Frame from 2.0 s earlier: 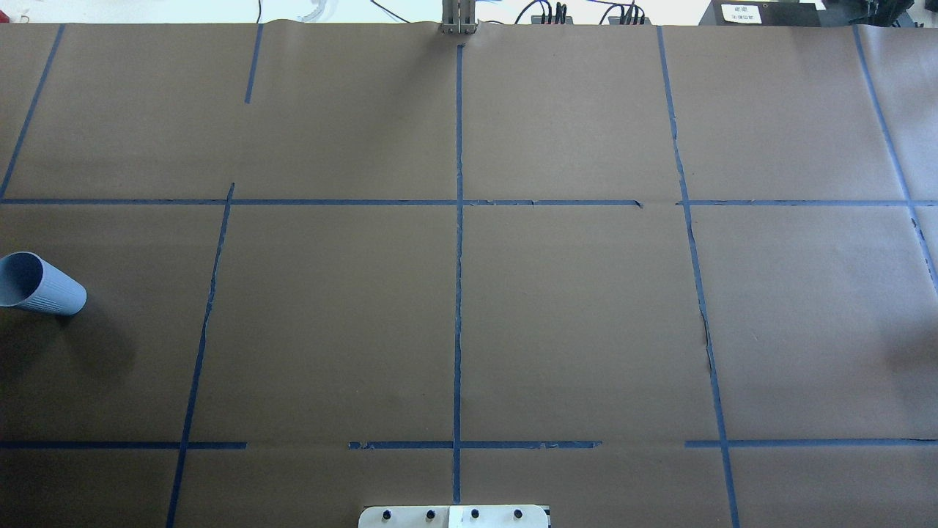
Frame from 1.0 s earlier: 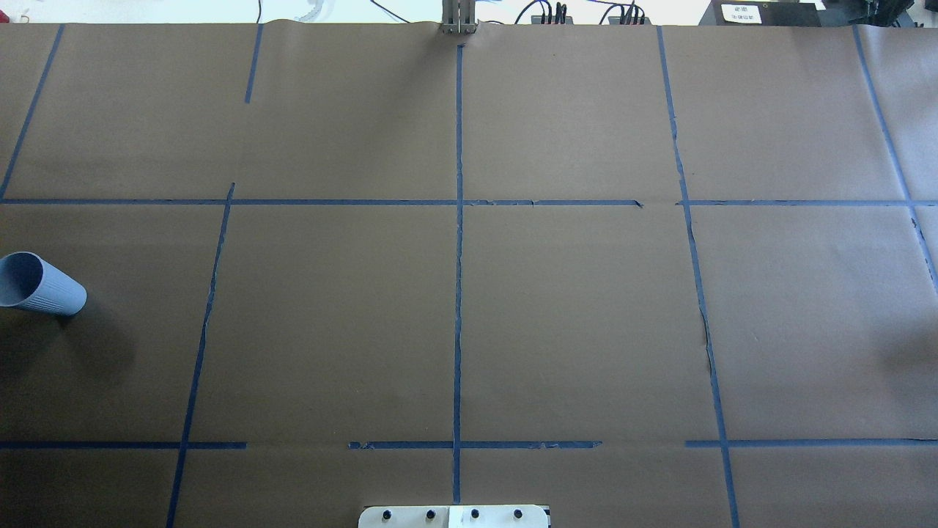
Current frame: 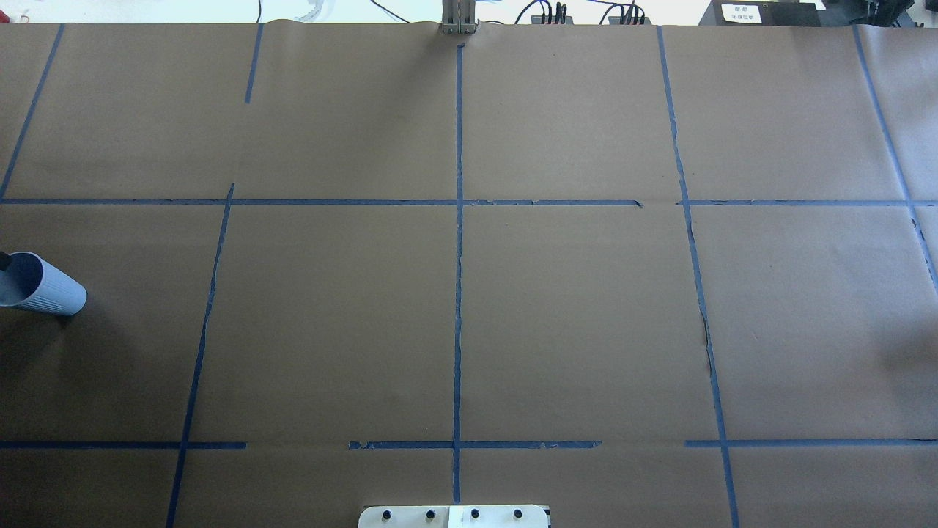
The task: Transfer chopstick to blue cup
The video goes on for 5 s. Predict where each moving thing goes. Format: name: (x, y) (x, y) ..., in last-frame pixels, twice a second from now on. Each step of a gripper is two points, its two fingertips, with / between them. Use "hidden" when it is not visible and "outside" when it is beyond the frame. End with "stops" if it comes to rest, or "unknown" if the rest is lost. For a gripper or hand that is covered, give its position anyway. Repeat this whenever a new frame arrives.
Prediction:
blue cup: (40, 285) (38, 282) (88, 268) (257, 235) (395, 250) (456, 273) (456, 276) stops
robot's left gripper: outside/(13, 269) outside/(35, 282) (51, 261)/(55, 261) (213, 216)/(215, 215) (396, 275)/(399, 275) (441, 280)/(443, 279) (436, 282)/(439, 281) (438, 286)/(441, 285) (417, 290)/(453, 282) (369, 277)/(431, 262) (353, 273)/(415, 257)

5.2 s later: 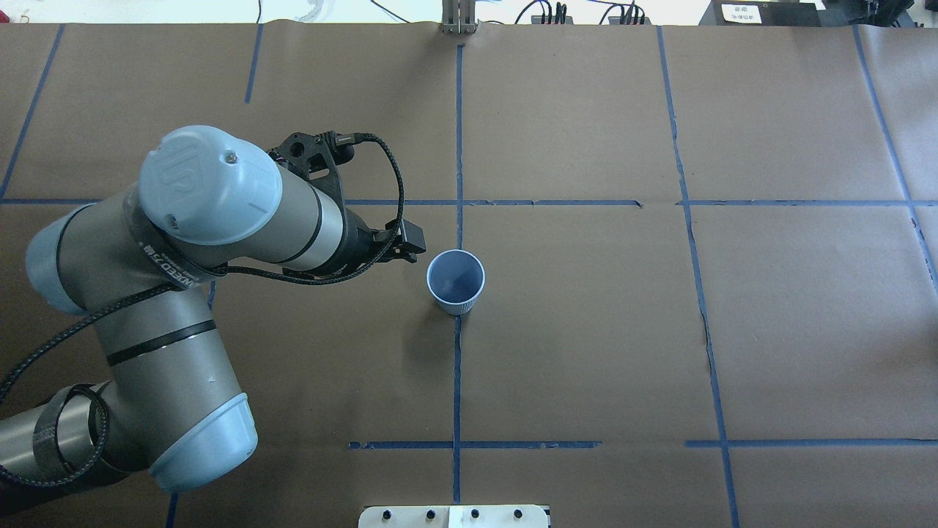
pink chopstick: hidden hidden hidden hidden hidden hidden hidden hidden hidden (701, 123) (509, 184)
robot's left gripper: (350, 273)/(413, 257) (348, 273)/(411, 257) (345, 274)/(408, 258) (343, 276)/(406, 259) (342, 276)/(406, 260) (343, 276)/(407, 259) (343, 275)/(407, 259) (343, 274)/(407, 258) (341, 271)/(405, 254) (316, 219)/(381, 201) (290, 194)/(354, 176)
robot's right gripper: outside outside outside outside outside outside outside outside outside (741, 52)/(746, 55) (527, 135)/(533, 138)

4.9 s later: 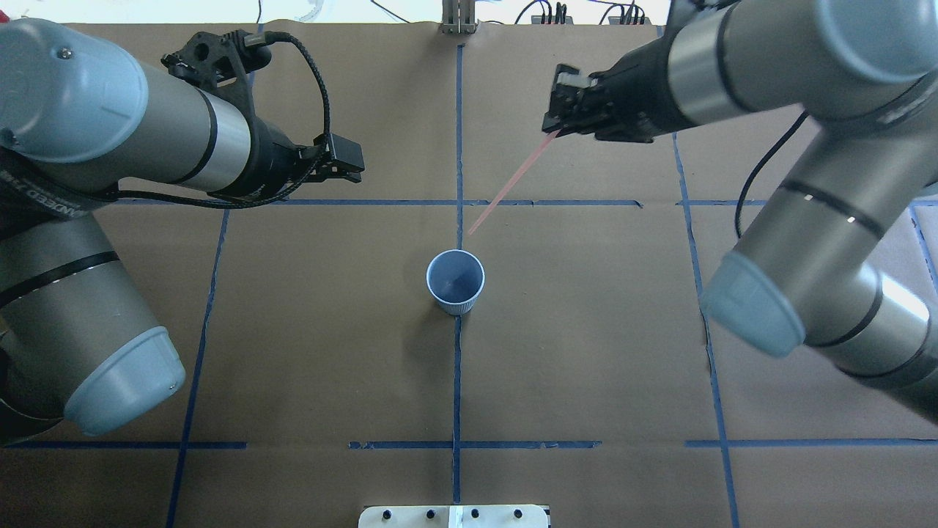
pink chopstick: (514, 179) (478, 215) (471, 234) (468, 249) stops
robot's left gripper: (293, 193)/(358, 176) (287, 197)/(352, 180) (287, 198)/(352, 180) (287, 198)/(352, 180) (267, 198)/(332, 184) (140, 175)/(206, 177) outside/(16, 152) outside outside outside outside
robot's right gripper: (548, 121)/(554, 124) (497, 172)/(503, 174) (505, 194)/(511, 196) (492, 230)/(513, 235) (543, 180)/(602, 199) (730, 141)/(791, 149) outside outside outside outside outside

